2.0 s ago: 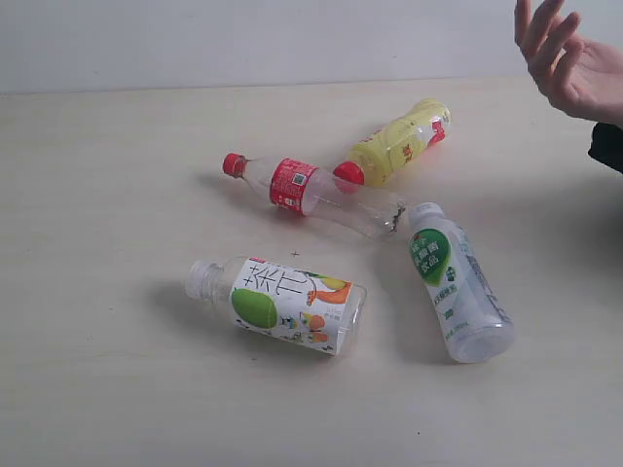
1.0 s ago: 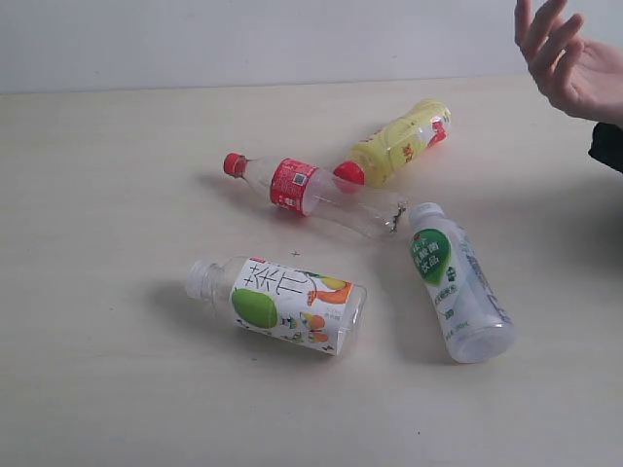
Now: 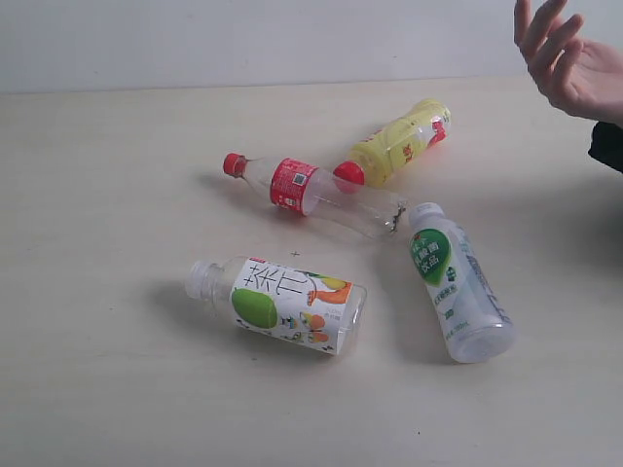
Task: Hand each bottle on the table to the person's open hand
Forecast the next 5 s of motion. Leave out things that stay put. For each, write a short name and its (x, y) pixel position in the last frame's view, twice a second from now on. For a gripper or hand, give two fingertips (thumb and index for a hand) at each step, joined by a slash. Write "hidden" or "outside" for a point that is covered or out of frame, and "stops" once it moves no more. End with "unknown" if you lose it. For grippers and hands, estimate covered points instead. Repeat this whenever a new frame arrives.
white bottle with green label: (460, 284) (460, 284) (460, 284) (460, 284) (460, 284) (460, 284) (459, 285) (458, 285) (485, 244) (578, 117) (587, 88)
clear cola bottle with red label: (317, 196) (317, 196) (317, 196) (317, 196) (317, 196) (317, 196) (312, 196) (285, 199) (274, 205) (291, 196) (308, 187)
person's hand: (557, 15)/(523, 0) (557, 15)/(522, 0) (544, 23)/(513, 5) (512, 50)/(463, 52) (507, 54)/(456, 60) (509, 51)/(459, 57) (510, 49)/(464, 51) (510, 49)/(465, 46) (504, 57)/(460, 53) (501, 67)/(456, 67) (500, 75)/(459, 78)
robot's right gripper: outside outside outside outside (567, 159)/(601, 160) (418, 256)/(483, 242) (419, 298)/(485, 272) (424, 306)/(475, 292) (440, 271)/(494, 256) (601, 115)/outside (555, 128)/(616, 115)

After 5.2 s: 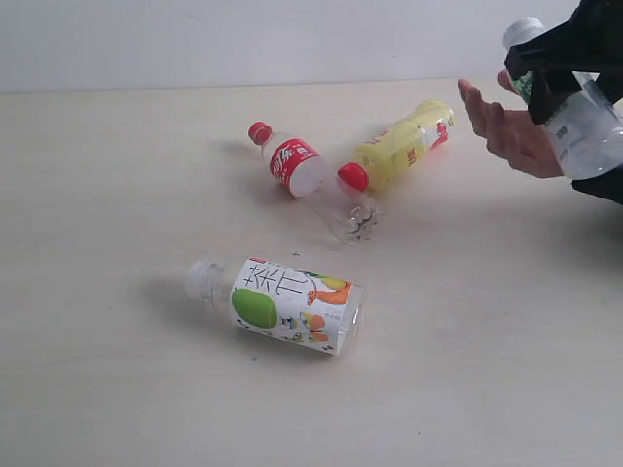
white bottle with green label: (567, 102) (553, 119) (547, 125) (543, 127) (532, 127) (539, 112) hidden hidden hidden hidden hidden
person's hand: (500, 77)/(462, 82) (500, 85)/(458, 90) (502, 88)/(459, 91) (509, 88)/(460, 90) (521, 90)/(460, 91) (531, 78)/(466, 78) outside outside outside outside outside
robot's right gripper: (533, 120)/(591, 109) (519, 138)/(575, 128) (510, 139)/(582, 127) (510, 100)/(584, 88) outside outside outside outside outside stops

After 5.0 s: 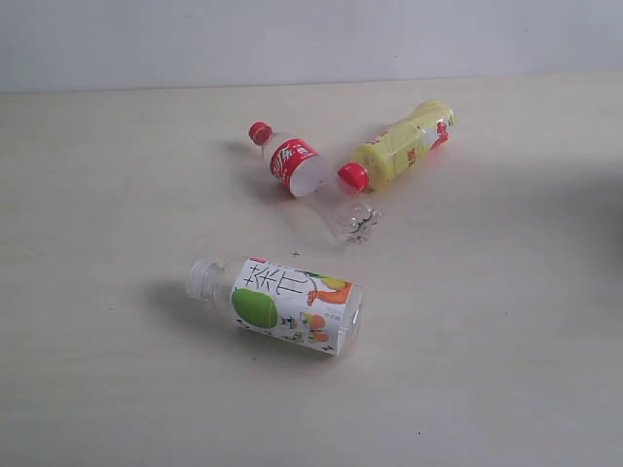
person's hand: outside outside outside (527, 13)/(488, 17) (497, 56)/(445, 78) (473, 100)/(417, 137) (471, 110)/(414, 147) (471, 112)/(415, 149) (469, 115)/(416, 150) stops

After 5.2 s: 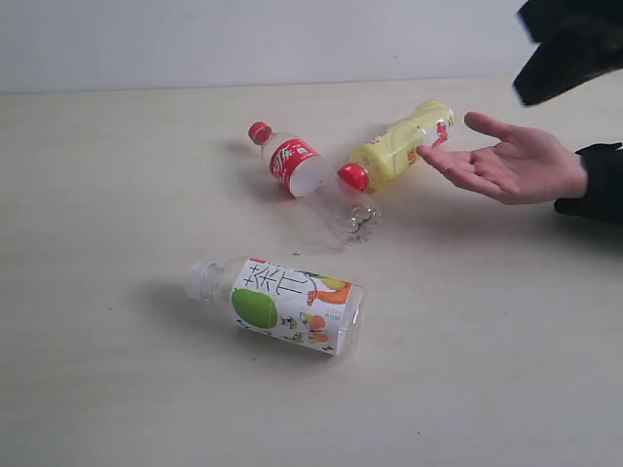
tea bottle with fruit label: (282, 305) (282, 305) (282, 305) (282, 305) (282, 305) (283, 306) (279, 292) (470, 137) (524, 141) (518, 154) (509, 159)
robot's right gripper: (511, 105)/(512, 105) (373, 247)/(385, 230) (285, 269)/(310, 214) (276, 305)/(300, 243) (280, 335)/(300, 269) (281, 355)/(301, 290) (281, 345)/(304, 296) (424, 149)/(475, 117) (491, 176)/(544, 165) (474, 186)/(525, 178) (467, 189)/(528, 179)

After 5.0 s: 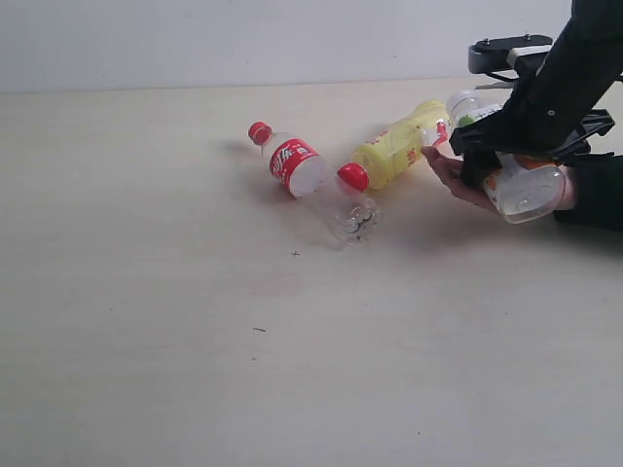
person's hand: (477, 122)/(423, 148) (480, 121)/(425, 145) (482, 120)/(425, 143) outside outside outside outside outside (477, 100)/(413, 139) (475, 103)/(414, 139) (473, 111)/(410, 147)
robot's right gripper: (467, 189)/(528, 179) (468, 177)/(531, 167) (493, 90)/(563, 78) (610, 56)/(612, 56) outside outside stops

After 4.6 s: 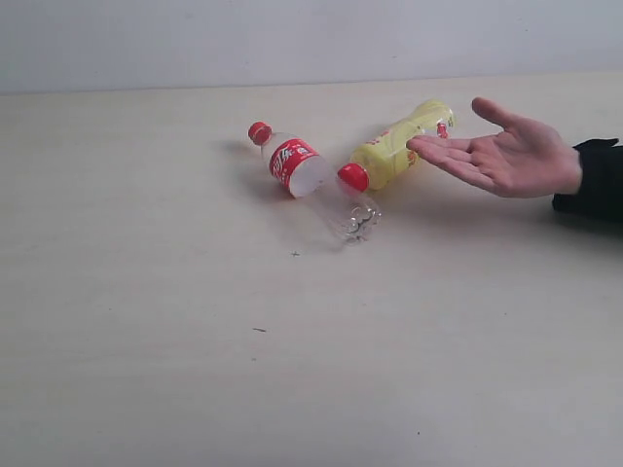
person's hand: (475, 102)/(415, 138) (472, 113)/(409, 149) (468, 121)/(410, 149) (466, 125)/(412, 149) (464, 128)/(414, 150) stops
robot's left gripper: outside outside outside (167, 34)/(167, 34) (288, 111)/(288, 111) (295, 132)/(294, 132) (334, 136)/(334, 137) (403, 86)/(403, 86) (385, 107)/(409, 129) (364, 130)/(390, 166) (330, 107)/(319, 154)

